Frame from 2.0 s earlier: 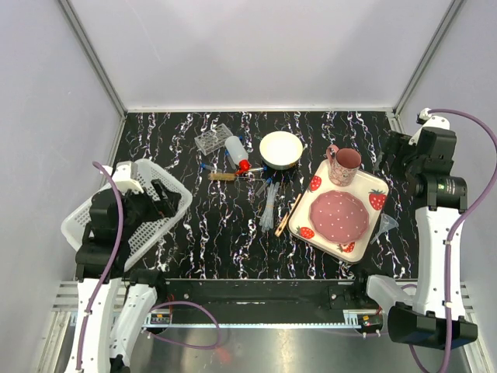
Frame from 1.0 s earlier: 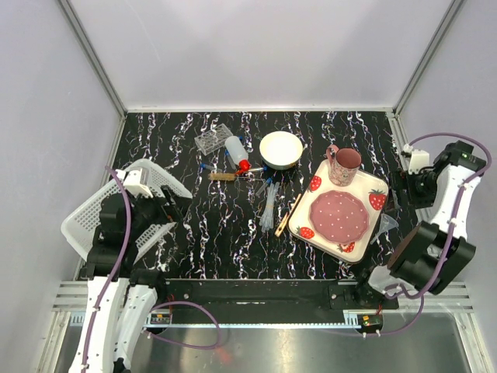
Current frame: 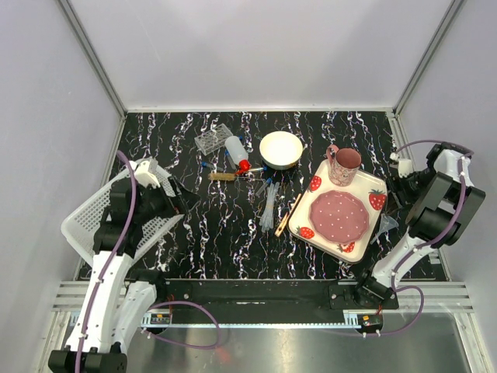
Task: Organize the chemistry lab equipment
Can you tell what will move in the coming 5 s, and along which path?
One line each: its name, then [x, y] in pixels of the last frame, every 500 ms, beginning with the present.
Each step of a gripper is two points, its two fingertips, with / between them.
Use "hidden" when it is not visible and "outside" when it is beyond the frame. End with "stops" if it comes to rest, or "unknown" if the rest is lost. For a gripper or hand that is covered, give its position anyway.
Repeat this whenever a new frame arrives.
clear plastic funnel: [386, 225] [386, 225] [386, 225] [393, 220] [411, 189] [351, 189] [324, 205] [304, 215] [291, 215] [175, 174] hidden
robot's left gripper: [179, 200]/[200, 196] [182, 200]/[202, 196] [182, 199]/[202, 196] [183, 199]/[203, 196] [186, 199]/[205, 199] [221, 203]/[234, 206] [276, 221]/[295, 228] [295, 227]/[304, 230] [287, 231]/[287, 231] [182, 192]/[182, 192] [154, 201]/[157, 199]
robot's right gripper: [386, 214]/[401, 212] [387, 212]/[397, 211] [383, 220]/[390, 219] [389, 217]/[389, 217] [416, 181]/[416, 181] [350, 181]/[350, 181] [313, 207]/[313, 207] [311, 208]/[311, 208] [310, 211]/[313, 204] [312, 213]/[318, 205] [315, 210]/[322, 201]

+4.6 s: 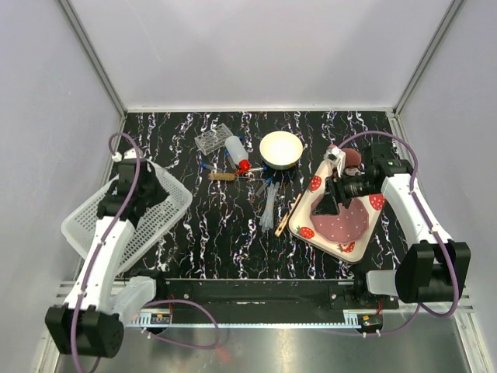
bundle of clear plastic pipettes: [269, 207] [269, 207] [269, 207] [269, 207] [269, 207] [269, 207] [267, 209] [255, 210] [223, 193] [162, 180] [145, 208]
robot's left gripper: [165, 193]/[165, 193] [151, 202]/[159, 198] [153, 191]/[176, 180] [198, 194]/[218, 192] [242, 206]/[263, 208] [263, 210]/[283, 216] [265, 214]/[271, 216] [252, 217]/[253, 218] [217, 196]/[218, 197] [162, 189]/[163, 189] [130, 210]/[154, 197]

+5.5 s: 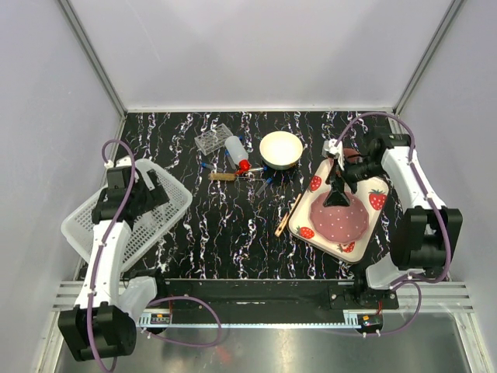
wooden test tube clamp: [288, 216] [288, 216] [288, 216] [288, 216] hidden hidden hidden [257, 213] [263, 201] stops
robot's left gripper: [140, 208]/[165, 196] [151, 202]/[175, 192] [151, 200]/[175, 191] [150, 200]/[174, 191] [150, 200]/[174, 191] [150, 199]/[174, 191] [150, 199]/[174, 191] [154, 195]/[177, 187] [177, 193]/[195, 189] [218, 203]/[237, 205] [247, 202]/[270, 200]
robot's right gripper: [323, 204]/[325, 184] [308, 206]/[299, 182] [289, 223]/[273, 202] [288, 237]/[273, 217] [285, 240]/[272, 224] [280, 232]/[276, 226] [260, 220]/[257, 216] [239, 213]/[239, 209] [247, 188]/[248, 185] [256, 173]/[258, 172] [256, 175]/[258, 175]

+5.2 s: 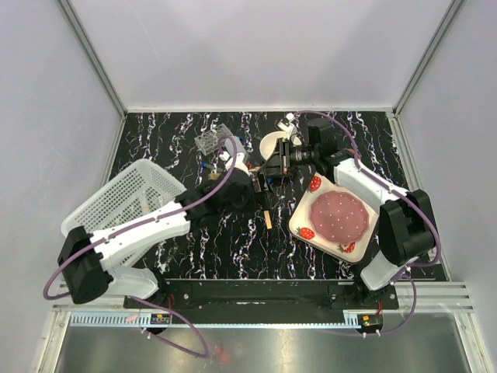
wooden test tube clamp: [263, 202] [223, 199] [183, 196] [155, 195] [147, 198] [143, 201] [151, 205] [157, 207] stops
robot's left gripper: [254, 202]/[277, 199] [262, 204]/[265, 204] [206, 193]/[208, 193] [147, 197]/[150, 196] [142, 202]/[145, 200] [141, 204]/[144, 203] [138, 206]/[148, 201] [137, 204]/[162, 191] [149, 202]/[172, 193] [154, 199]/[177, 191] [158, 195]/[181, 189]
robot's right gripper: [257, 174]/[259, 174] [258, 174]/[260, 175] [265, 171]/[272, 166] [282, 191]/[289, 178] [288, 201]/[293, 188] [293, 198]/[298, 185] [295, 197]/[299, 184] [296, 200]/[301, 186] [303, 190]/[308, 172] [291, 202]/[294, 184] [288, 204]/[293, 187]

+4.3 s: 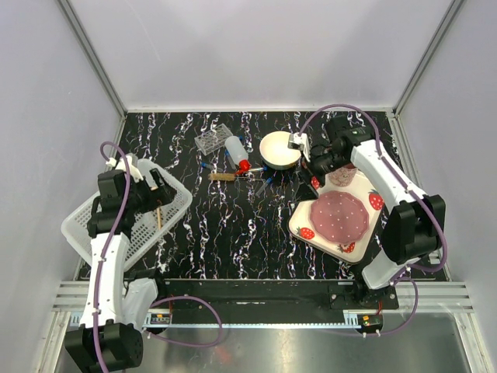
robot's right gripper: [294, 200]/[296, 182] [289, 204]/[294, 187] [284, 197]/[292, 181] [268, 188]/[276, 169] [261, 187]/[268, 167] [256, 185]/[264, 165] [253, 185]/[259, 167] [253, 183]/[258, 169] [254, 184]/[258, 173] stops

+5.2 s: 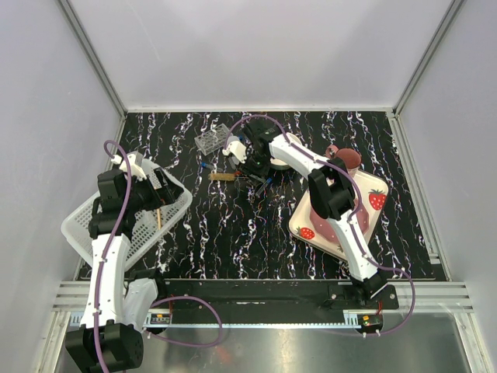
test tube brush with tan bristles: [230, 178] [230, 178] [230, 178] [228, 177] [219, 174] [211, 180] [207, 191] [203, 191] [192, 192] hidden hidden
robot's left gripper: [160, 195]/[182, 189] [160, 195]/[182, 189] [160, 195]/[182, 189] [160, 195]/[182, 189] [160, 195]/[182, 189] [178, 196]/[190, 184] [196, 192]/[204, 178] [198, 188]/[199, 187] [191, 193]/[191, 193] [160, 183]/[160, 183] [123, 184]/[123, 184]
robot's right gripper: [256, 185]/[259, 177] [256, 185]/[258, 178] [256, 186]/[258, 179] [256, 183]/[257, 182] [247, 186]/[247, 186] [239, 188]/[239, 188] [234, 205]/[234, 205] [230, 209]/[230, 209] [232, 209]/[232, 207] [236, 218]/[238, 198] [239, 220]/[241, 200]

